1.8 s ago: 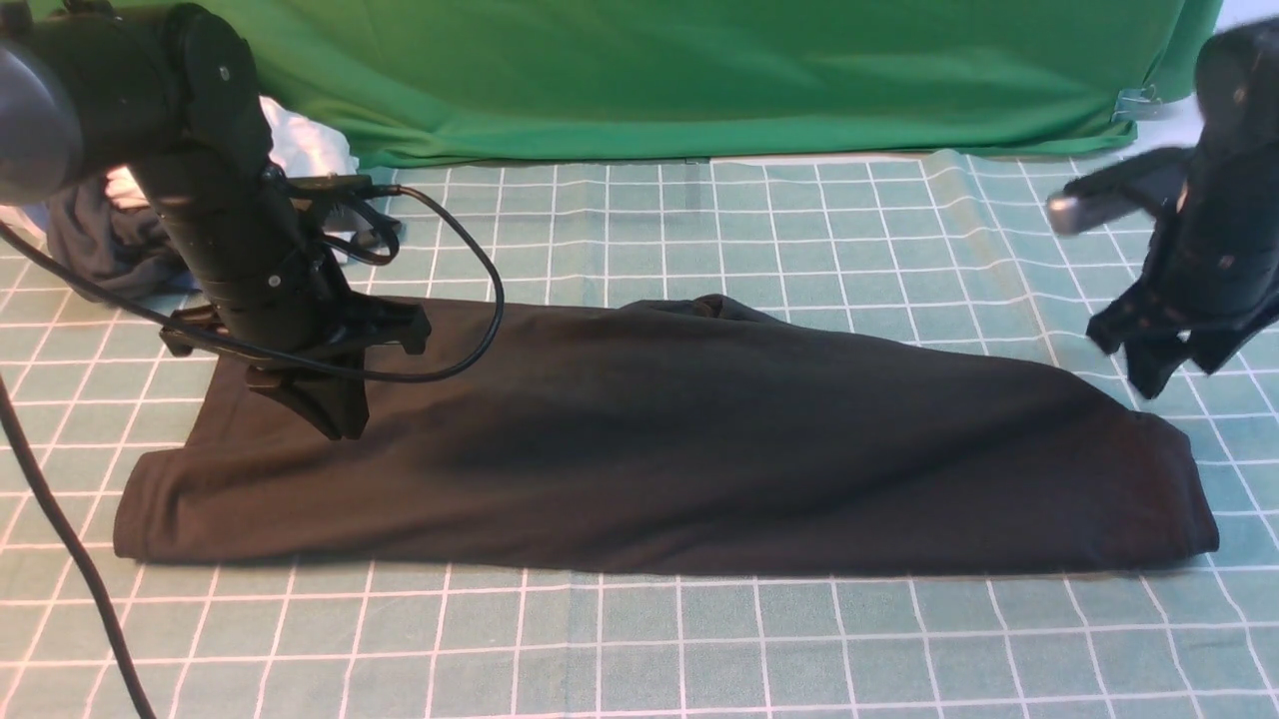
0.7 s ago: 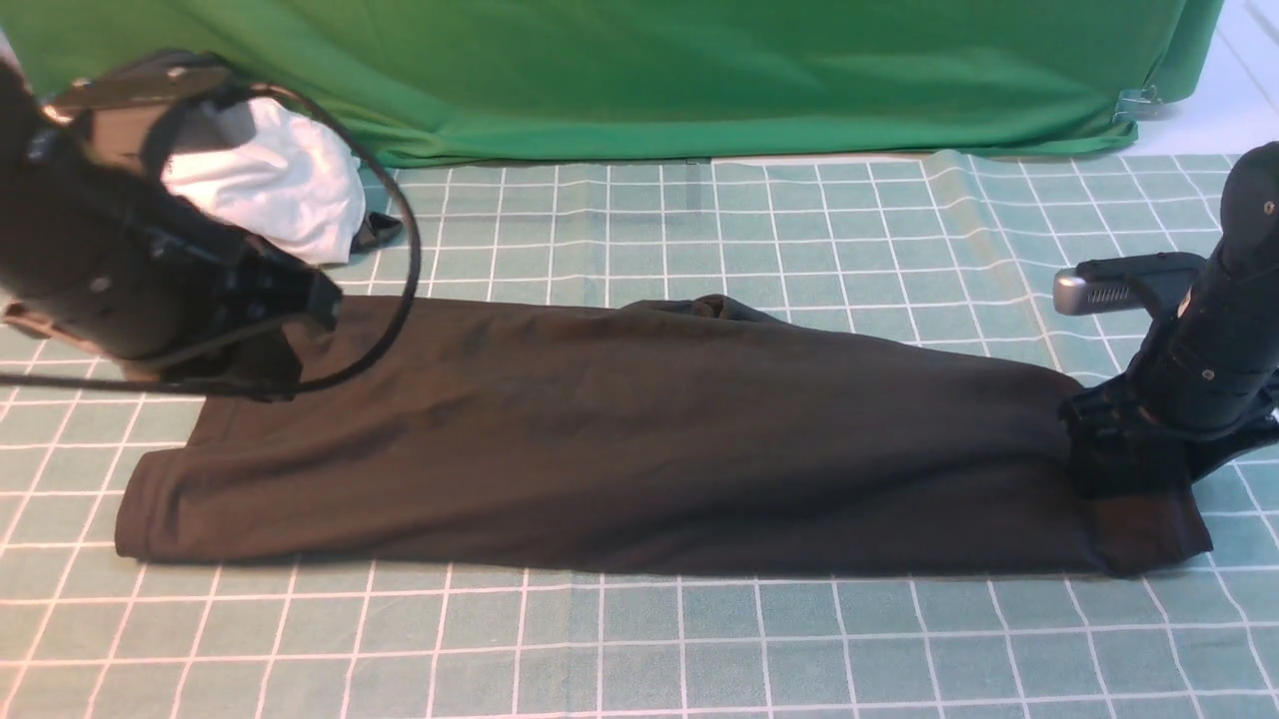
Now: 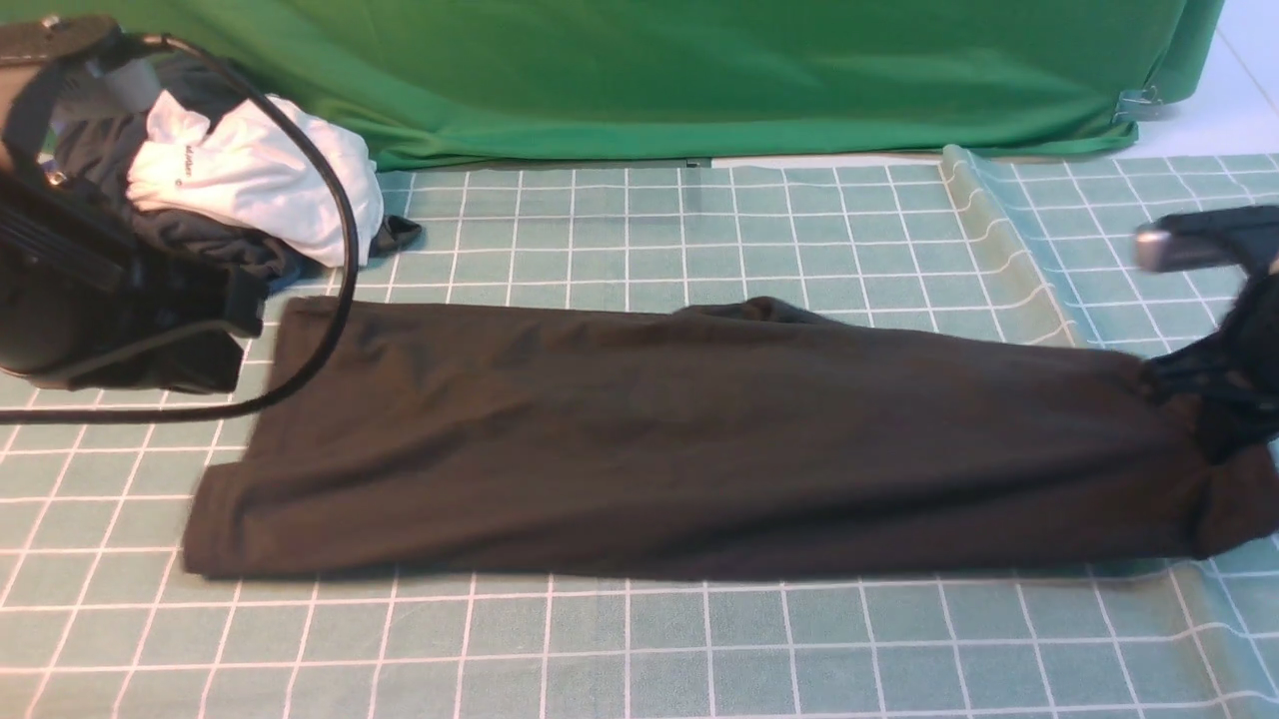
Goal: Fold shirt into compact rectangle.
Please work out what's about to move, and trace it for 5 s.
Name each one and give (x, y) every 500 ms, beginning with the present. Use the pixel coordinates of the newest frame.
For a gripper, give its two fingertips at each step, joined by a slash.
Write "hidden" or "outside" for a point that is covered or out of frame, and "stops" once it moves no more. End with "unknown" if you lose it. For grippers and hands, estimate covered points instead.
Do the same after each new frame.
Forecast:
dark shirt: (709, 447) (658, 442) (606, 437) (562, 442) (520, 450) (504, 453) stops
robot's left gripper: (217, 366)/(219, 366) (214, 380)/(216, 380) (201, 370)/(203, 370) (196, 362)/(199, 362) (107, 341)/(110, 341) (85, 355)/(88, 355) (213, 371)/(215, 371) (461, 392)/(462, 392) (470, 361)/(511, 372) (467, 410)/(506, 424) (455, 413)/(457, 414)
robot's right gripper: (1220, 453)/(1229, 451) (1233, 440)/(1242, 439) (873, 294)/(881, 294) (468, 320)/(476, 322) (303, 385)/(321, 387) (241, 394)/(331, 395) (674, 52)/(678, 51) (904, 208)/(907, 206) (901, 211)/(905, 209) (898, 204)/(901, 202) (897, 200)/(900, 199)

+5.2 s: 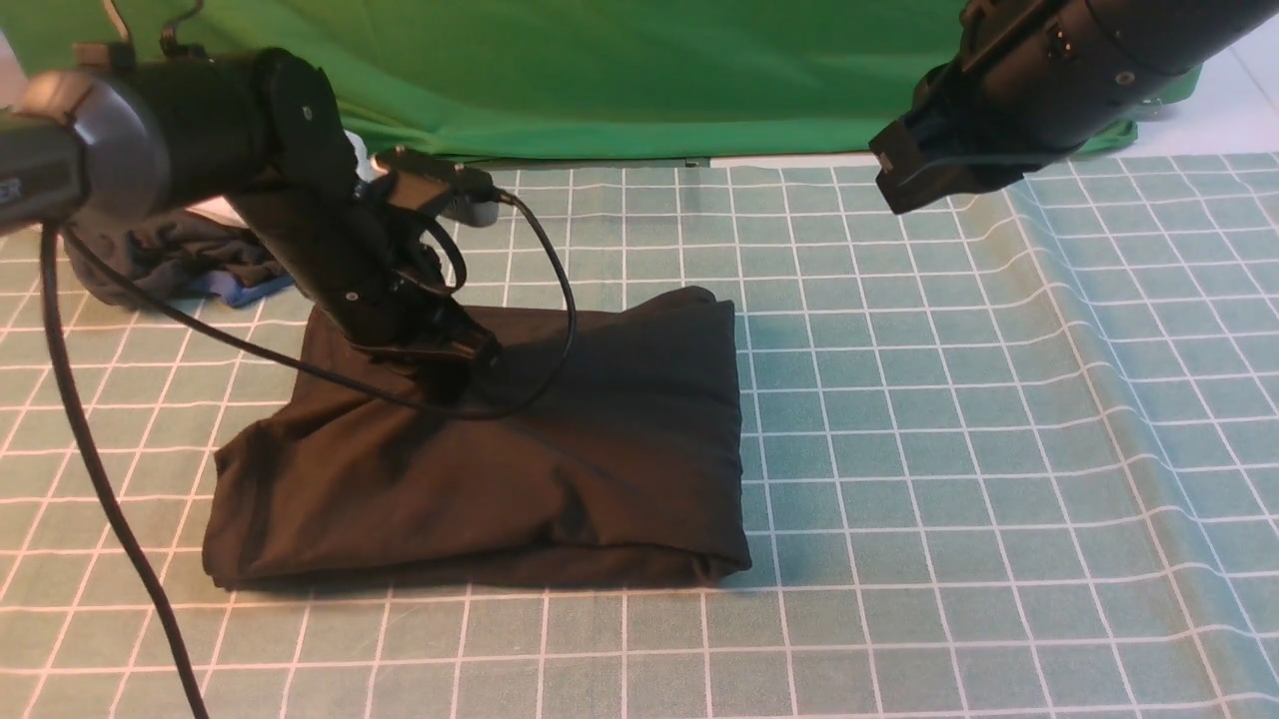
robot's left gripper: (448, 381)/(449, 381) (445, 363)/(449, 365) (336, 288)/(400, 315) (263, 378)/(320, 389) (304, 397)/(309, 398) (288, 373)/(289, 373) (296, 349)/(298, 350) (313, 384)/(356, 396) (332, 404)/(340, 406) (324, 366)/(326, 367) (295, 346)/(306, 348)

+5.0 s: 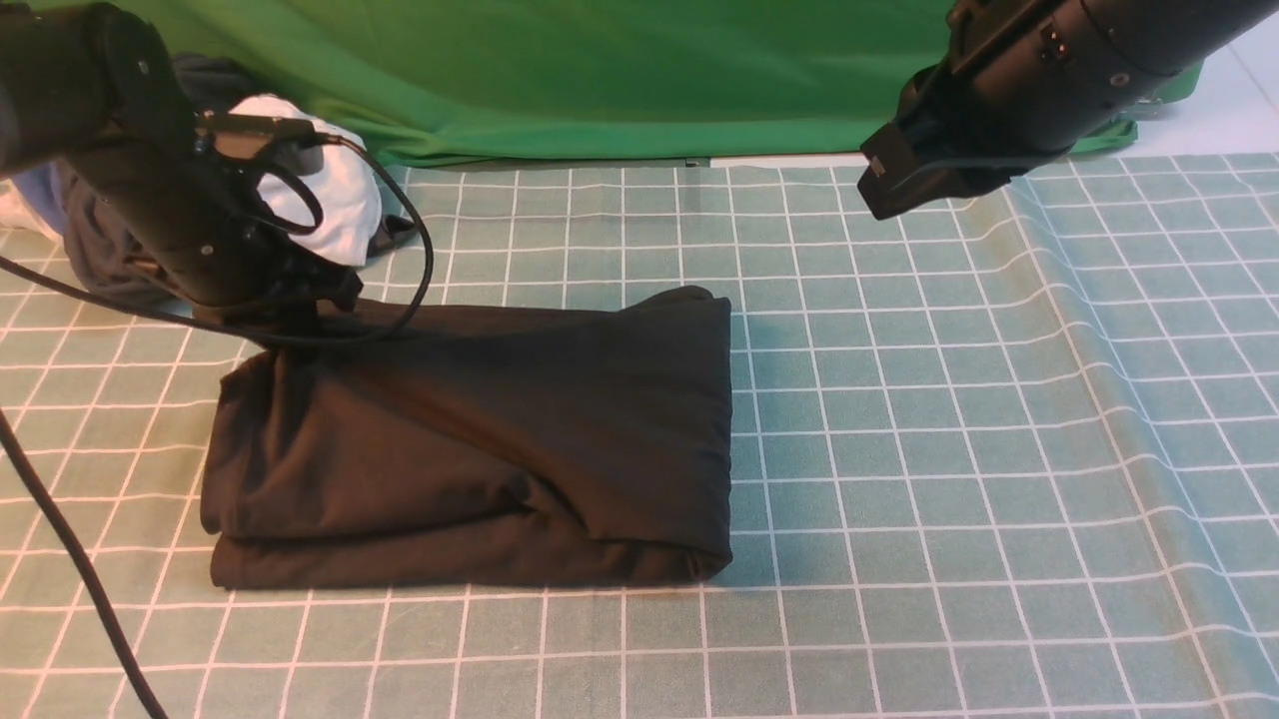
robot's left gripper: (295, 346)/(306, 348) (205, 301)/(260, 310) (370, 387)/(371, 387) (262, 329)/(264, 329) (226, 514)/(246, 515) (198, 522)/(300, 514) (241, 521)/(245, 521) (215, 519)/(219, 519) (193, 536)/(201, 537) (110, 475)/(180, 479) (142, 325)/(144, 325)
robot's right gripper: (877, 202)/(880, 200) (873, 207)/(877, 205) (864, 208)/(869, 205) (884, 254)/(890, 250) (883, 256)/(890, 250) (882, 257)/(891, 251) (818, 307)/(836, 287) (764, 493)/(796, 448) (710, 498)/(742, 454) (771, 350)/(773, 347) outside

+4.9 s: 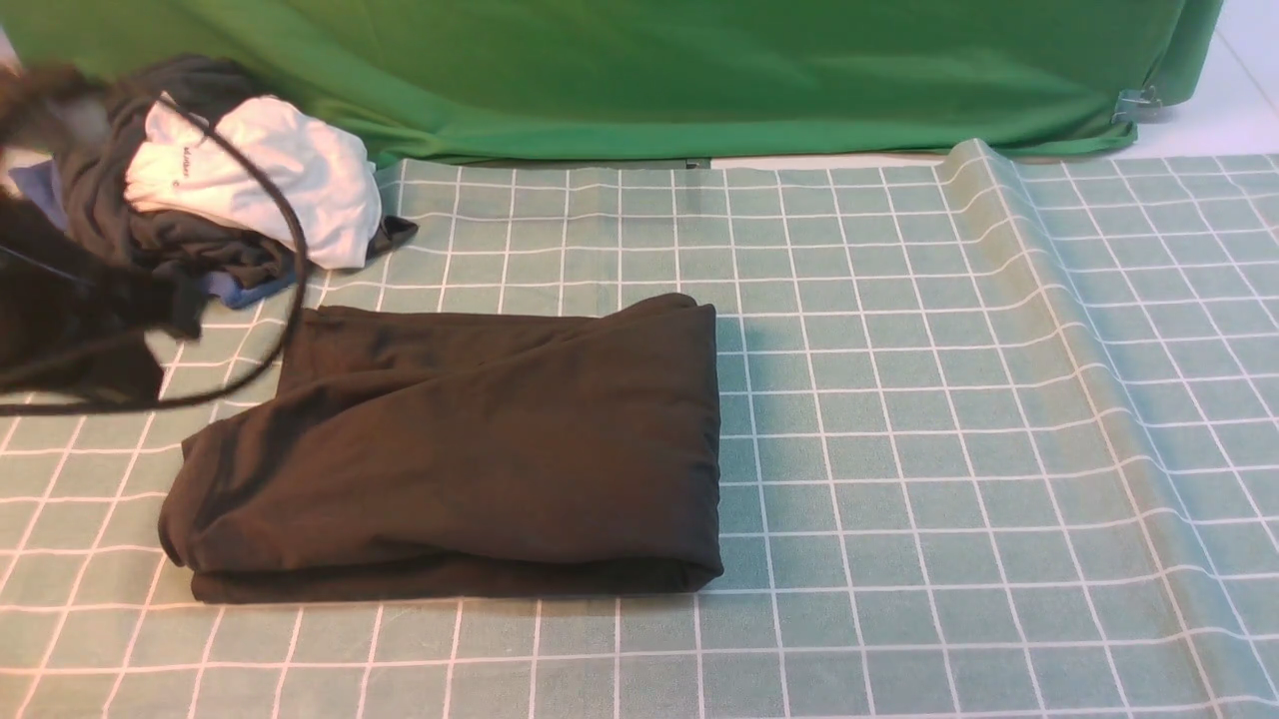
robot's left gripper: (133, 380)/(139, 380) outside outside outside outside outside (63, 608)/(66, 608) (82, 610)/(85, 610) stops

